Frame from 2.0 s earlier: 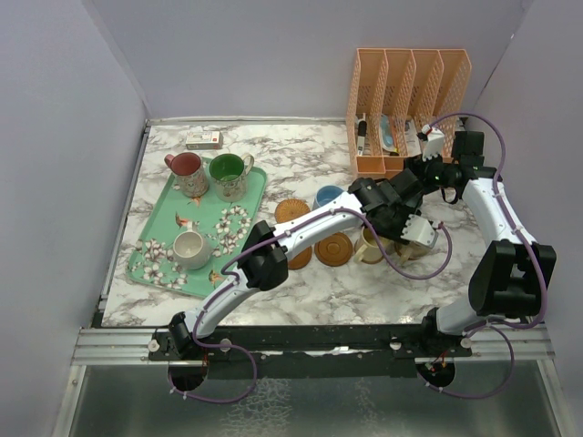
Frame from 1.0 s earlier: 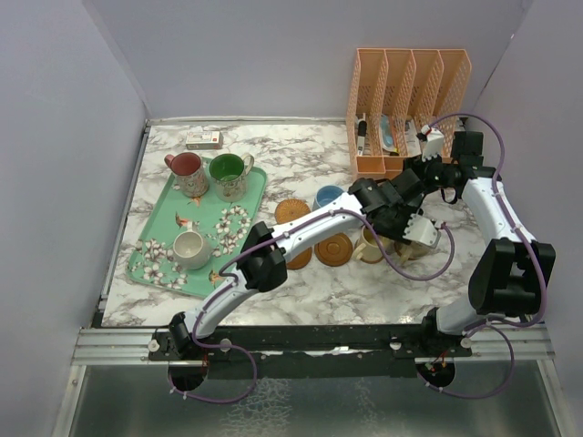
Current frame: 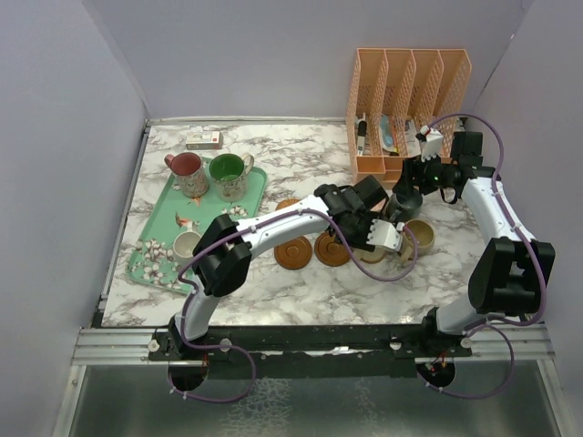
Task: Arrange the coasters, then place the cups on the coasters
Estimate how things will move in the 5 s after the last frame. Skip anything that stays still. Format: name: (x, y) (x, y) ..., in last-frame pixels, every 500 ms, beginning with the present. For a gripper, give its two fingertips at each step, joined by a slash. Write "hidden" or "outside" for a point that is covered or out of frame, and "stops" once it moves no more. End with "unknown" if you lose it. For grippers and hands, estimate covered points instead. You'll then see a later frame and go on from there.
robot's left gripper: (355, 228)/(351, 243) (353, 231)/(350, 248) (354, 235)/(351, 251) (355, 237)/(352, 254) (354, 237)/(352, 255) (354, 235)/(351, 253) (348, 208)/(347, 228) (292, 163)/(301, 188) (197, 160)/(220, 175) (171, 191)/(194, 203) (188, 207)/(199, 228)

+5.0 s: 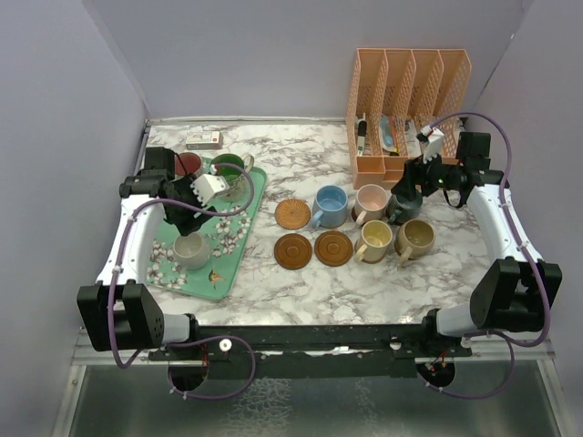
white speckled mug: (191, 249) (191, 249) (192, 250) (201, 255) (210, 260) (210, 260) (210, 260) (216, 260) (241, 254) (288, 244) (322, 241)
robot's left gripper: (187, 207)/(199, 228) (198, 222)/(196, 245) (205, 229)/(198, 247) (212, 240)/(210, 247) (209, 241)/(211, 248) (212, 231)/(217, 248) (218, 234)/(218, 246) (218, 241)/(218, 245) (229, 230)/(229, 233) (281, 225)/(282, 228) (318, 224)/(319, 226)

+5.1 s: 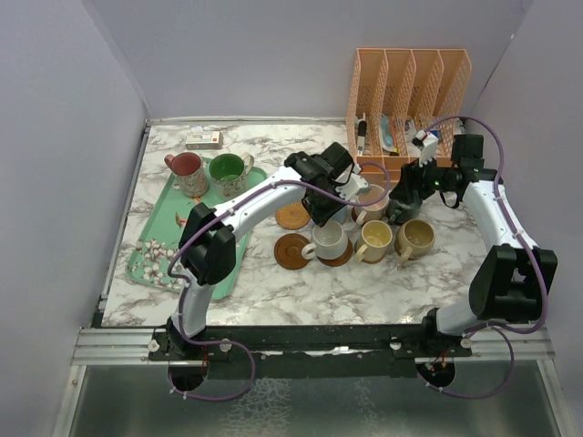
robot's left gripper: (321, 223)/(322, 225) (329, 222)/(330, 224) (329, 225)/(330, 227) (328, 227)/(329, 229) (328, 227)/(329, 229) (328, 226)/(330, 229) (328, 224)/(332, 231) (326, 215)/(332, 228) (306, 230)/(311, 243) (305, 231)/(309, 244) (308, 236)/(312, 249)

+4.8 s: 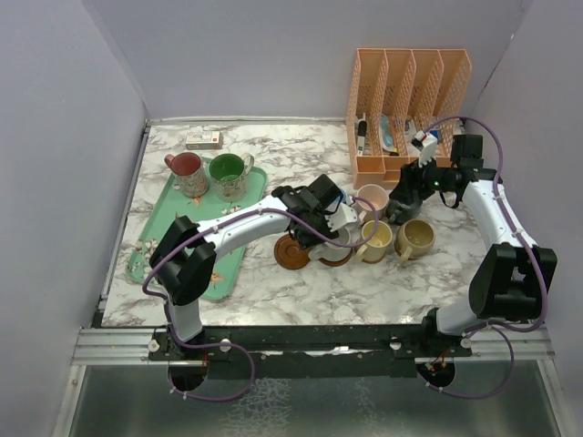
robot's left gripper: (307, 234)/(311, 247) (310, 238)/(314, 251) (312, 239)/(317, 251) (314, 240)/(319, 252) (314, 239)/(319, 253) (311, 231)/(317, 247) (277, 188)/(289, 204) (207, 152)/(236, 169) (201, 135)/(225, 153) (212, 149)/(227, 162) (219, 161)/(227, 168)
robot's right gripper: (390, 195)/(405, 186) (390, 195)/(405, 186) (390, 196)/(404, 187) (390, 196)/(404, 187) (390, 196)/(404, 187) (392, 196)/(407, 186) (409, 178)/(435, 165) (408, 175)/(439, 162) (400, 182)/(428, 167) stops

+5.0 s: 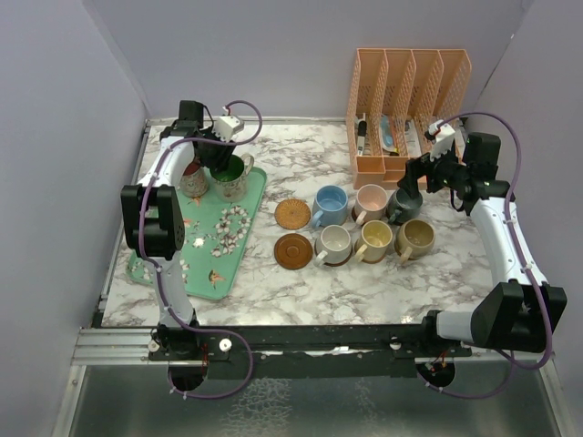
floral mug with green interior: (230, 178) (235, 189) (234, 204) (231, 211) (231, 212) (231, 213) (230, 214) (224, 223) (222, 232) stops
robot's left gripper: (219, 161)/(227, 168) (222, 179)/(232, 186) (216, 202)/(231, 209) (210, 185)/(228, 200) (222, 165)/(230, 192) (244, 181)/(243, 200) (235, 192)/(236, 206) (217, 204)/(222, 219) (207, 220)/(214, 234) (214, 207)/(219, 220) (217, 212)/(219, 217)
robot's right gripper: (398, 182)/(425, 167) (398, 183)/(424, 167) (397, 183)/(423, 167) (396, 183)/(422, 168) (396, 184)/(421, 168) (395, 186)/(420, 170) (394, 187)/(419, 172) stops

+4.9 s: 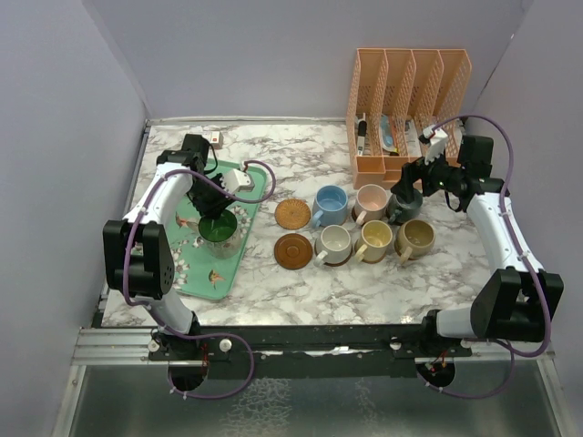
floral mug with green interior: (220, 234) (220, 234) (228, 221) (255, 208) (272, 205) (284, 201) (289, 199) stops
robot's left gripper: (217, 211)/(219, 218) (216, 214)/(217, 216) (220, 204)/(221, 206) (245, 192)/(247, 194) (259, 192)/(261, 193) (273, 186)/(275, 187) (275, 189)/(277, 190) (276, 188)/(278, 189) (276, 189)/(279, 190) (275, 184)/(285, 189) (263, 179)/(281, 195)

